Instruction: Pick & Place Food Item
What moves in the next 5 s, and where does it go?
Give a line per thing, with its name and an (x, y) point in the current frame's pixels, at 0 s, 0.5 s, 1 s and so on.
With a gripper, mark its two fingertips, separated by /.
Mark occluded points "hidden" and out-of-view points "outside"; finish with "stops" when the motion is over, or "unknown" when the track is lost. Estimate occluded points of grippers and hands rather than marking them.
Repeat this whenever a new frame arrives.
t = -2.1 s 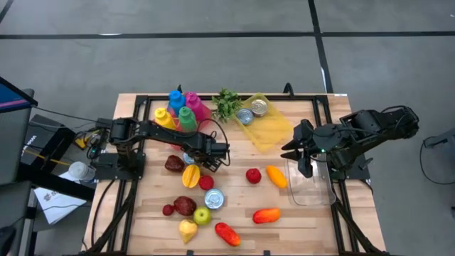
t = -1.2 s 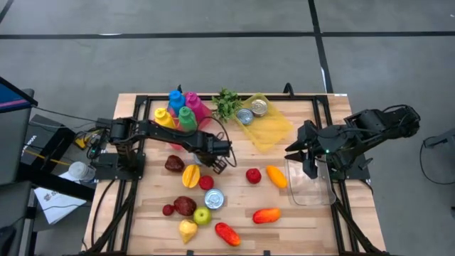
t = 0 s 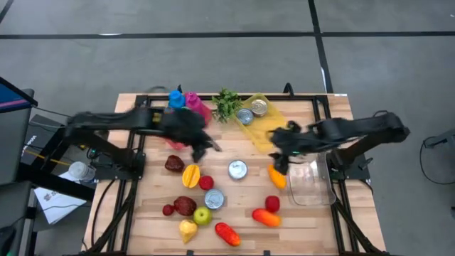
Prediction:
silver tin can with red label: (237, 170) (237, 170) (237, 170) (237, 170) (237, 169) (240, 160) (246, 133) (263, 117) (272, 125) stops
robot's left gripper: (211, 141)/(213, 146) (162, 127)/(164, 135) (158, 129)/(161, 136) (160, 132)/(162, 139) (160, 132)/(162, 138) (160, 132)/(162, 138) (160, 132)/(162, 139) (160, 132)/(162, 139) (160, 127)/(162, 134) (159, 131)/(161, 139) (159, 145)/(160, 154)
robot's right gripper: (269, 155)/(273, 144) (244, 170)/(249, 159) (239, 163)/(244, 155) (241, 163)/(244, 158) (244, 161)/(244, 161) (244, 151)/(244, 151) (252, 125)/(252, 125) (267, 110)/(267, 110) (268, 116)/(268, 116) (256, 127)/(257, 127) (239, 175)/(245, 168)

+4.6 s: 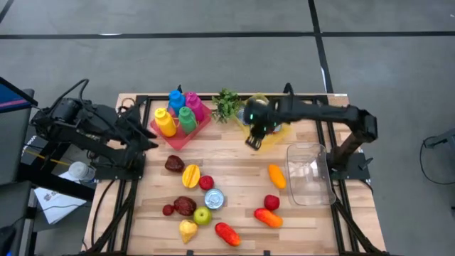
silver pull-tab tin can: (214, 199) (214, 199) (214, 199) (214, 199) (216, 201) (222, 187) (227, 172) (236, 149) (248, 125) (255, 120) (257, 129)
robot's right gripper: (253, 134)/(253, 133) (236, 181)/(242, 173) (218, 191)/(224, 184) (219, 197)/(224, 190) (225, 191)/(225, 191) (231, 177)/(231, 177) (233, 164)/(233, 164) (240, 144)/(240, 144) (257, 112)/(257, 112) (264, 114)/(264, 114) (262, 122)/(262, 122)

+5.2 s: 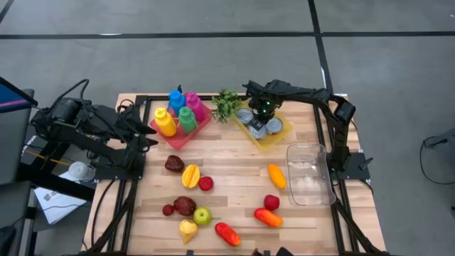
dark red apple: (175, 164) (175, 164) (175, 164) hidden hidden (167, 166) (168, 163) (170, 164) (172, 166) (175, 167) (187, 162)
robot's left gripper: (157, 133)/(158, 142) (156, 141)/(159, 156) (169, 161)/(172, 175) (179, 160)/(178, 175) (178, 159)/(177, 173) (177, 163)/(177, 176) (174, 157)/(179, 171) (166, 156)/(173, 171) (167, 159)/(173, 172) (167, 165)/(174, 175) (179, 161)/(185, 167)
robot's right gripper: (262, 124)/(262, 123) (254, 120)/(260, 113) (264, 129)/(268, 120) (281, 137)/(284, 126) (282, 137)/(286, 126) (282, 137)/(285, 126) (281, 137)/(285, 125) stops

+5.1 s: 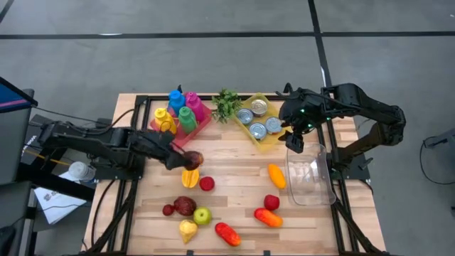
dark red apple: (191, 160) (197, 154) (211, 149) (225, 149) (221, 144) (223, 143) (224, 142) (226, 144) (227, 145) (250, 150) (286, 160)
robot's left gripper: (186, 158)/(190, 163) (200, 154)/(190, 158) (209, 148)/(206, 152) (226, 146)/(218, 152) (222, 142)/(212, 148) (222, 142)/(213, 148) (224, 140)/(216, 145) (228, 139)/(220, 144) (228, 141)/(220, 147) (225, 145)/(218, 150) (208, 154)/(200, 161)
robot's right gripper: (279, 139)/(281, 127) (279, 147)/(281, 135) (279, 149)/(281, 137) (254, 143)/(254, 129) (239, 147)/(238, 129) (234, 147)/(231, 127) (232, 147)/(230, 127) (230, 151)/(226, 131) (229, 153)/(226, 136) (238, 154)/(236, 140) (288, 161)/(290, 150)

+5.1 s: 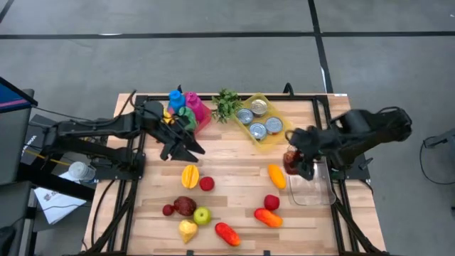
dark red apple: (294, 162) (301, 167) (304, 171) (297, 165) (299, 166) (299, 166) (299, 166) (299, 166) (299, 166) hidden (299, 166)
yellow-orange mango: (277, 176) (277, 176) (277, 176) (277, 176) (277, 176) (277, 176) (276, 176) (267, 169) (306, 162) (313, 169) (316, 169)
robot's left gripper: (205, 153)/(198, 160) (200, 149)/(194, 157) (198, 147)/(191, 155) (191, 147)/(183, 155) (186, 147)/(178, 155) (185, 148)/(177, 157) (185, 148)/(177, 157) (185, 148)/(177, 157) (185, 147)/(178, 156) (186, 146)/(179, 155) (187, 144)/(181, 153)
robot's right gripper: (289, 164)/(292, 154) (305, 164)/(312, 155) (299, 172)/(309, 159) (278, 170)/(288, 156) (269, 174)/(278, 159) (271, 179)/(279, 164) (271, 181)/(276, 173) (262, 174)/(266, 167) (298, 160)/(305, 154) (308, 172)/(315, 166) (311, 165)/(320, 161)

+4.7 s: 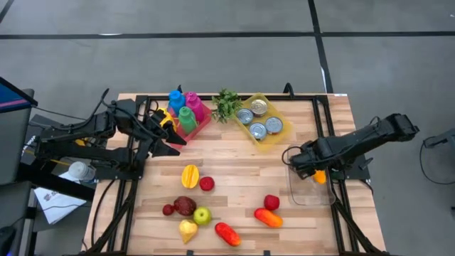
yellow starfruit: (191, 176) (191, 176) (191, 176) (191, 176) (191, 176) (191, 176) (202, 164) (216, 149) (229, 137) (238, 138) (249, 144)
round red fruit: (207, 183) (207, 183) (207, 183) (207, 183) (207, 183) (207, 183) (213, 178) (221, 172) (227, 167) stops
robot's left gripper: (186, 144)/(180, 153) (187, 144)/(181, 153) (184, 149)/(180, 159) (174, 150)/(182, 159) (185, 168)/(195, 175) (186, 172)/(193, 177) (190, 173)/(190, 173) (216, 148)/(216, 148) (226, 134)/(226, 134) (235, 135)/(235, 135) (235, 136)/(235, 136)
robot's right gripper: (311, 170)/(320, 165) (310, 164)/(319, 161) (306, 169)/(319, 164) (299, 169)/(312, 165) (296, 169)/(309, 164) (296, 169)/(309, 164) (293, 169)/(305, 164) (267, 163)/(276, 156) (246, 138)/(253, 132) (243, 142)/(250, 137) (242, 141)/(243, 141)

